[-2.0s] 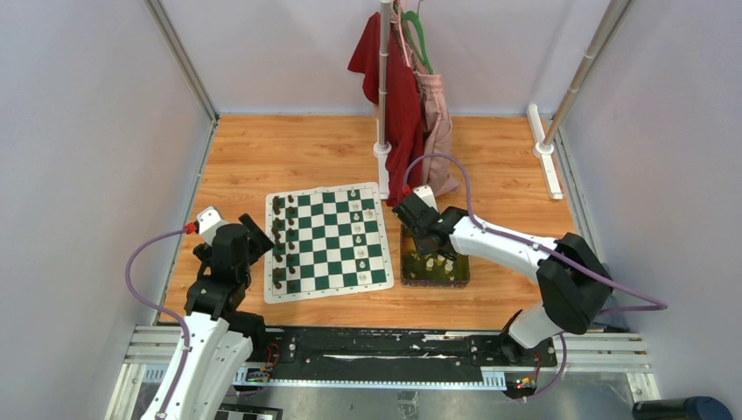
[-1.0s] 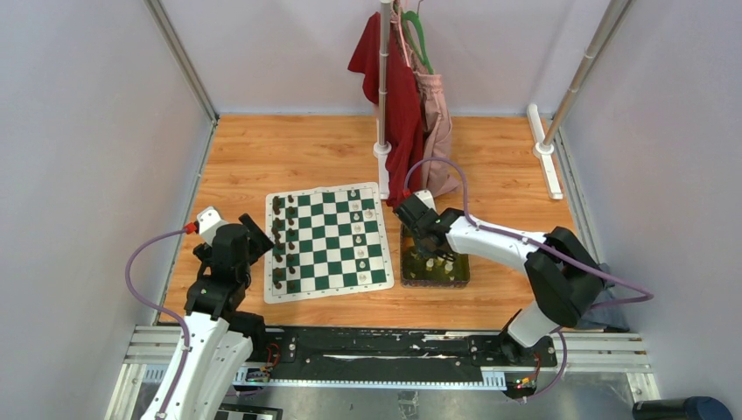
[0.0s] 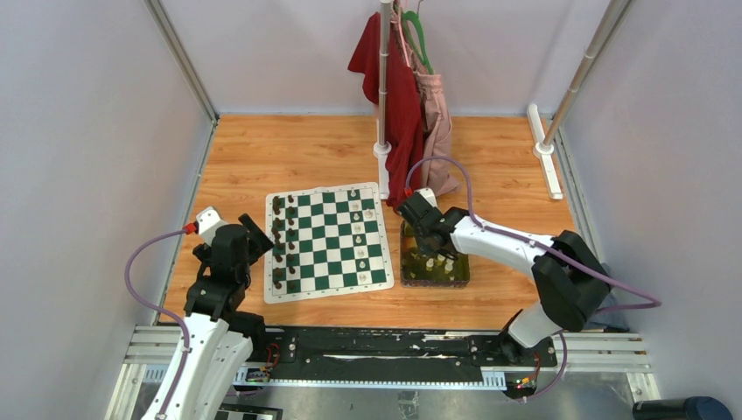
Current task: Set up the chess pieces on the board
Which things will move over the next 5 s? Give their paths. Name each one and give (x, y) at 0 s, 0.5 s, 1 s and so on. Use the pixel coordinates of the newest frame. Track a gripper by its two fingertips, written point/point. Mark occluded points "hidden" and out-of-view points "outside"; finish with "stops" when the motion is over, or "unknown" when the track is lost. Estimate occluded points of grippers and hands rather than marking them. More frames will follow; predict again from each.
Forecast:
white chess piece: (423, 254) (421, 249) hidden hidden hidden (368, 203) stops
robot's right gripper: (430, 247)/(431, 246) (420, 239)/(421, 239) (398, 223)/(398, 222) (372, 207)/(372, 207) (373, 196)/(374, 195) (369, 200)/(369, 199) (370, 200)/(371, 200) (370, 200)/(371, 199) (369, 201)/(370, 201) stops

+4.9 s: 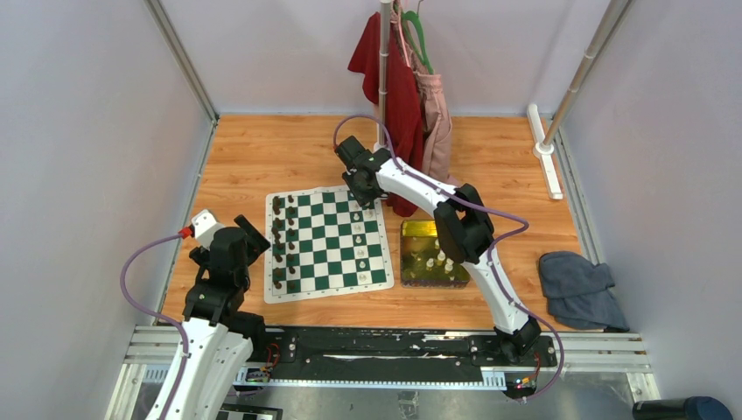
robot's right gripper: (365, 203)/(372, 199) (364, 200)/(371, 195) (381, 203)/(390, 198) (427, 244)/(436, 240) (437, 241)/(447, 239) (435, 236)/(445, 234) (433, 237)/(443, 234) (434, 235)/(441, 234) (436, 238)/(442, 237) (439, 239)/(441, 239) (439, 233)/(441, 232)

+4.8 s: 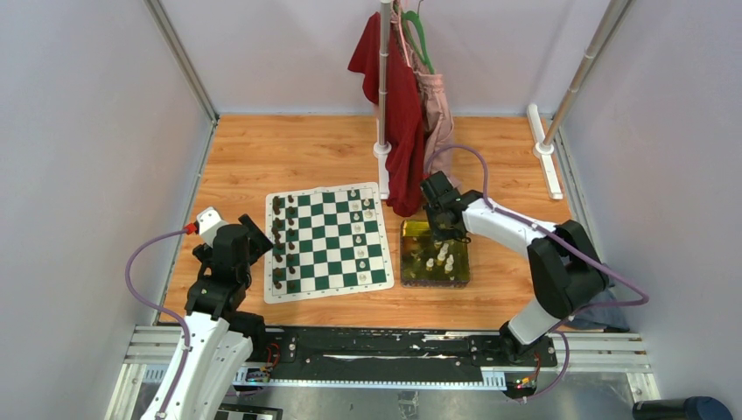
white chess piece: (438, 241) hidden hidden hidden hidden hidden hidden hidden (366, 193) stops
robot's right gripper: (439, 238)/(441, 238) (438, 232)/(441, 231) (415, 235)/(417, 234) (379, 217)/(381, 215) (368, 196)/(370, 195) (365, 185)/(367, 184) (367, 190)/(369, 189) (367, 191)/(368, 190) (366, 192)/(368, 191) (364, 189)/(369, 187) (364, 187)/(369, 185)

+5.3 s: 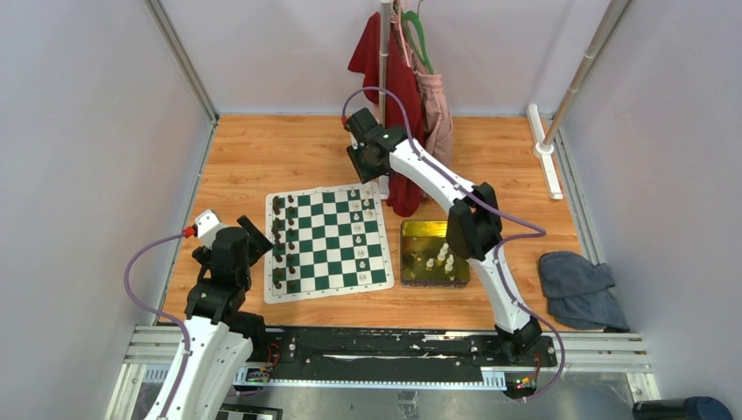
robot's right gripper: (363, 182)/(371, 178) (392, 212)/(403, 206) (441, 243)/(456, 240) (442, 243)/(456, 241) (439, 244)/(451, 242) (441, 243)/(450, 242) (442, 244)/(445, 243) (438, 233)/(441, 233) (440, 232)/(443, 232) (431, 233)/(434, 232) (407, 237)/(410, 236)

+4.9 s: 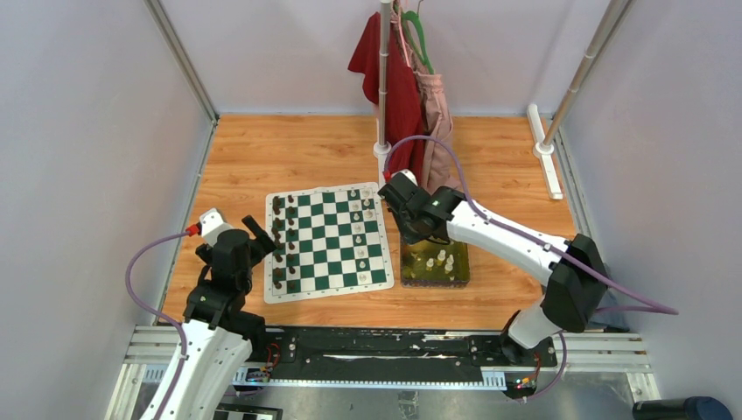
robot's right gripper: (409, 237)/(413, 236) (391, 242)/(394, 241) (384, 249)/(386, 247) (375, 247)/(378, 246) stops

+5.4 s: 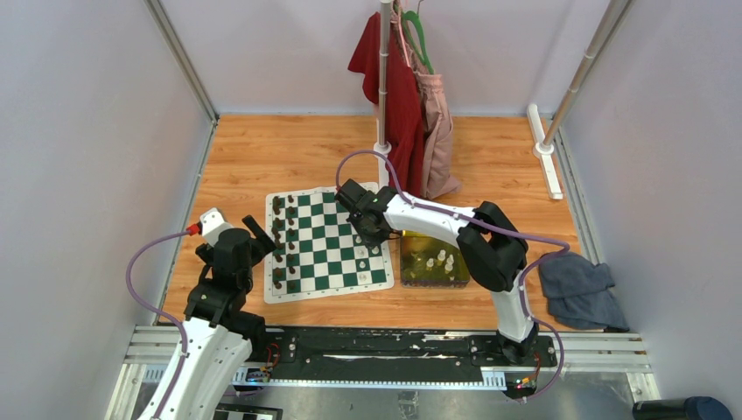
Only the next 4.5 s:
robot's right gripper: (373, 246)/(376, 244) (369, 245)/(377, 241) (365, 237)/(373, 232) (379, 225)/(392, 218) (411, 232)/(426, 225) (434, 235)/(449, 230) (443, 241)/(455, 239) (440, 247)/(451, 245) (438, 251)/(449, 249) (440, 252)/(446, 250)

